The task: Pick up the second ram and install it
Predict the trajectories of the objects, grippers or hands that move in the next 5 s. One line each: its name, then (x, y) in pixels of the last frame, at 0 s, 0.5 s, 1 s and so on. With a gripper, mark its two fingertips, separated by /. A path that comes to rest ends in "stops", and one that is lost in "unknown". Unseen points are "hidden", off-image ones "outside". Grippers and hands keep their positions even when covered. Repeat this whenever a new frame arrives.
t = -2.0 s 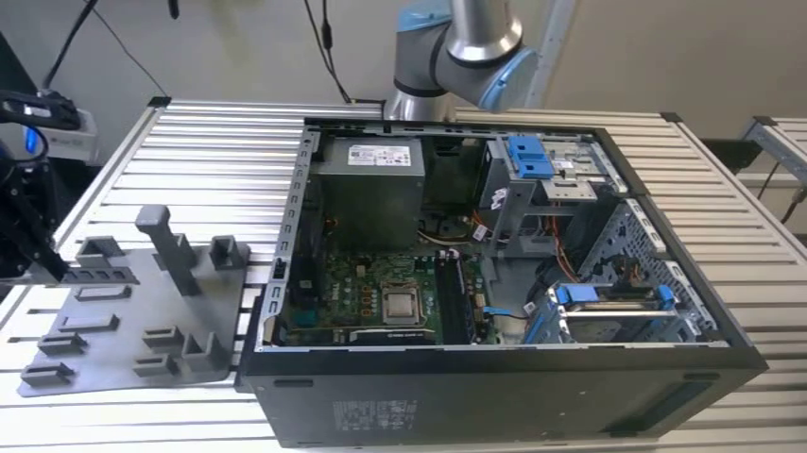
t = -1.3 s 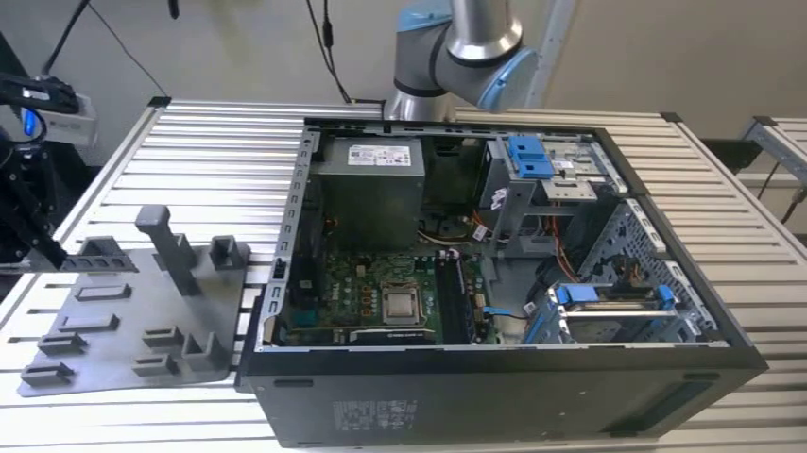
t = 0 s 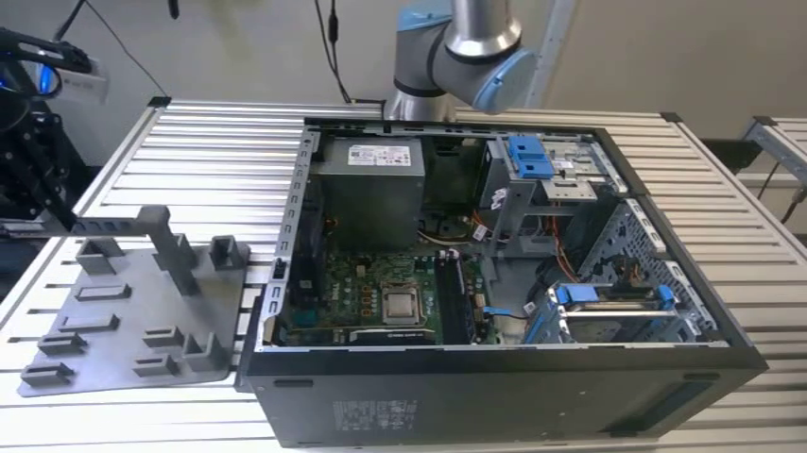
RAM stick with white label: (66, 226) (62, 217) (57, 205) (53, 190) (49, 180) (47, 174) (48, 174) (53, 174) (68, 174) (85, 174) (103, 174)
gripper: (62, 230)/(60, 233) (61, 219)/(59, 222) (58, 208)/(56, 212) (50, 193)/(48, 196) (40, 177)/(38, 180) (39, 175)/(36, 178) (39, 175)/(36, 178) (44, 175)/(42, 178) (59, 175)/(57, 178) (76, 175)/(74, 178) (94, 175)/(92, 178)

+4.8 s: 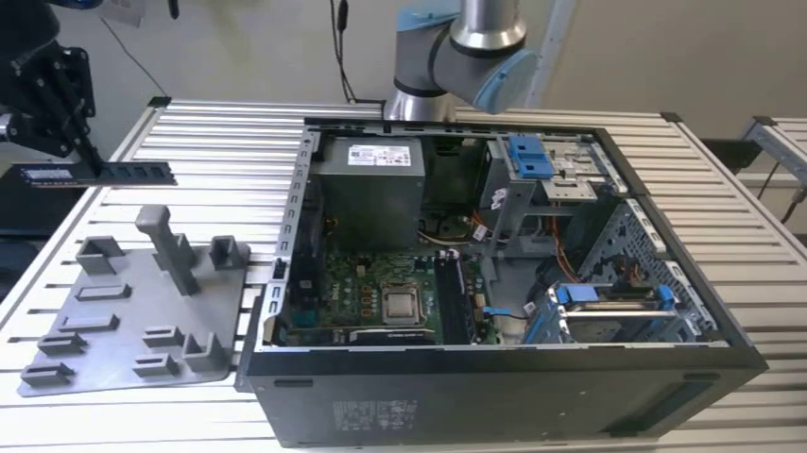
RAM stick with white label: (96, 174) (115, 174) (135, 174) (155, 174) (174, 174) (193, 174) (212, 174) (229, 174) (241, 174) (253, 174) (265, 175)
gripper: (86, 174)/(85, 178) (106, 174)/(104, 177) (126, 174)/(125, 177) (147, 174)/(146, 177) (167, 174)/(166, 177) (187, 174)/(186, 177) (206, 174)/(205, 177) (223, 174)/(222, 177) (235, 174)/(234, 177) (244, 174)/(243, 177) (257, 174)/(256, 177)

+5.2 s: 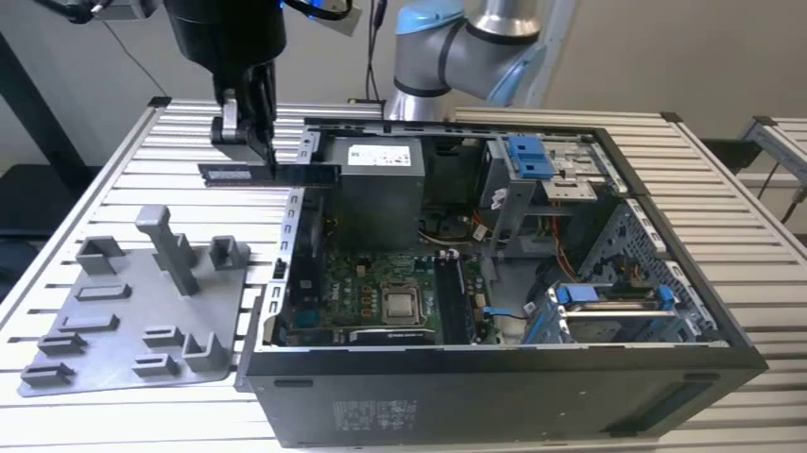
RAM stick with white label: (270, 175) (293, 175) (315, 175) (338, 175) (361, 175) (385, 176) (408, 176) (432, 176) (449, 176) (464, 176) (480, 176)
gripper: (263, 174)/(262, 177) (283, 174)/(283, 177) (306, 174)/(306, 177) (330, 174)/(330, 177) (353, 174)/(353, 177) (377, 174)/(377, 177) (400, 174)/(400, 177) (423, 174)/(423, 177) (445, 174)/(446, 177) (467, 174)/(467, 177) (476, 174)/(477, 176)

